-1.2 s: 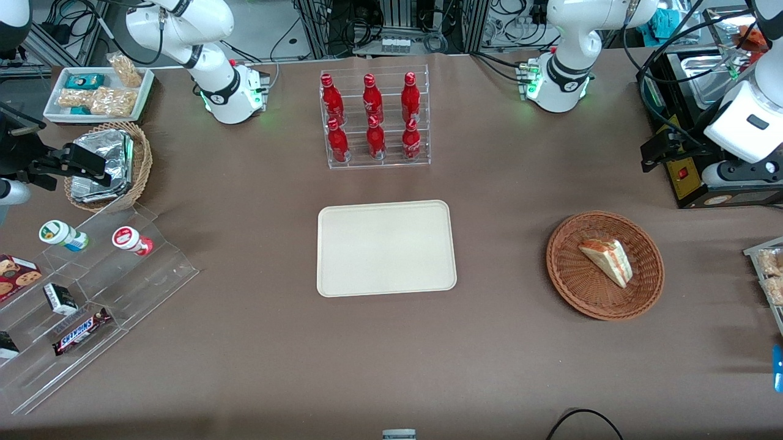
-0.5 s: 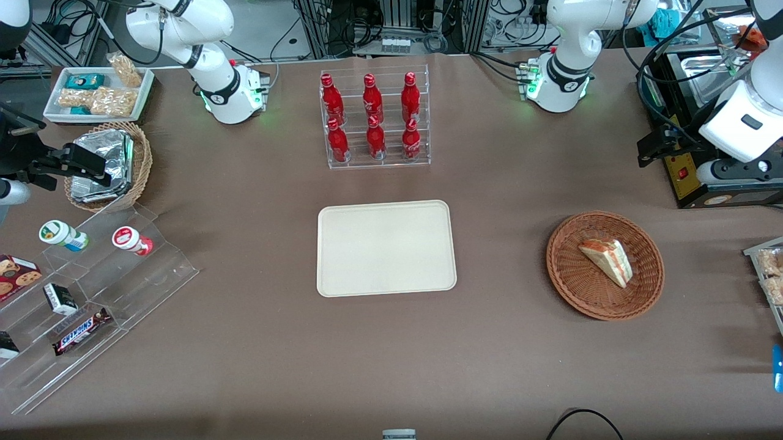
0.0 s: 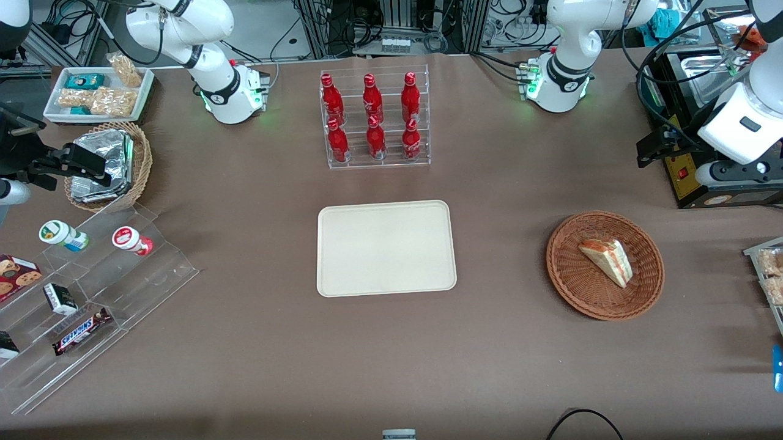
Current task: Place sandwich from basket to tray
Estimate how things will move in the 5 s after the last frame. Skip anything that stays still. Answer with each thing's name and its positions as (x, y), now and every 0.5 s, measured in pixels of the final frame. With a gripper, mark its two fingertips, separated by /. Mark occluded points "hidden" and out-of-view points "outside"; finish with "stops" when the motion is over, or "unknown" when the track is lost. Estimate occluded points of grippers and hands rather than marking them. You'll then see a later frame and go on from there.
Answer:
triangular sandwich: (608, 260) (608, 260) (608, 260) (608, 260) (608, 260) (608, 260) (607, 258) (577, 252) (492, 250) (413, 248) (401, 248)
gripper: (642, 163)/(694, 161) (638, 166)/(689, 163) (617, 193)/(662, 188) (608, 227)/(645, 219) (603, 256)/(624, 233) (604, 260)/(623, 235) (606, 253)/(613, 245) (589, 241)/(593, 238) (490, 230)/(496, 230) (409, 227)/(414, 226) (384, 232)/(389, 231)

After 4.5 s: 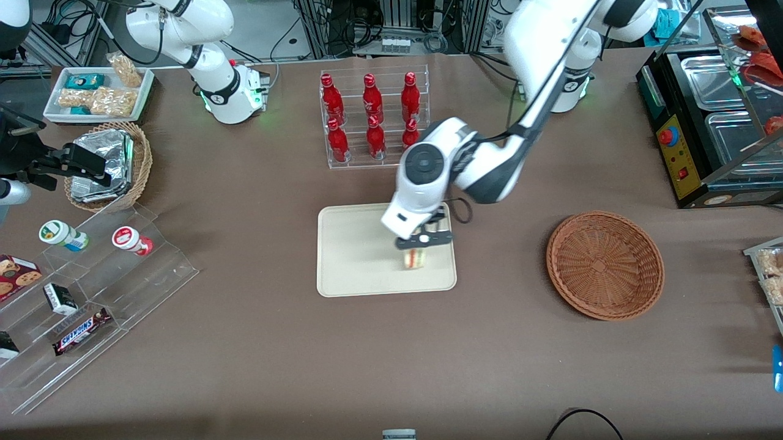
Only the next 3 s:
triangular sandwich: (414, 248) (402, 248) (390, 247) (384, 247) stops
gripper: (413, 227)/(418, 226) (384, 231)/(389, 230) (379, 233)/(391, 231) (370, 226)/(403, 220) (433, 220)/(471, 211) (523, 205)/(565, 202) (604, 189)/(650, 192)

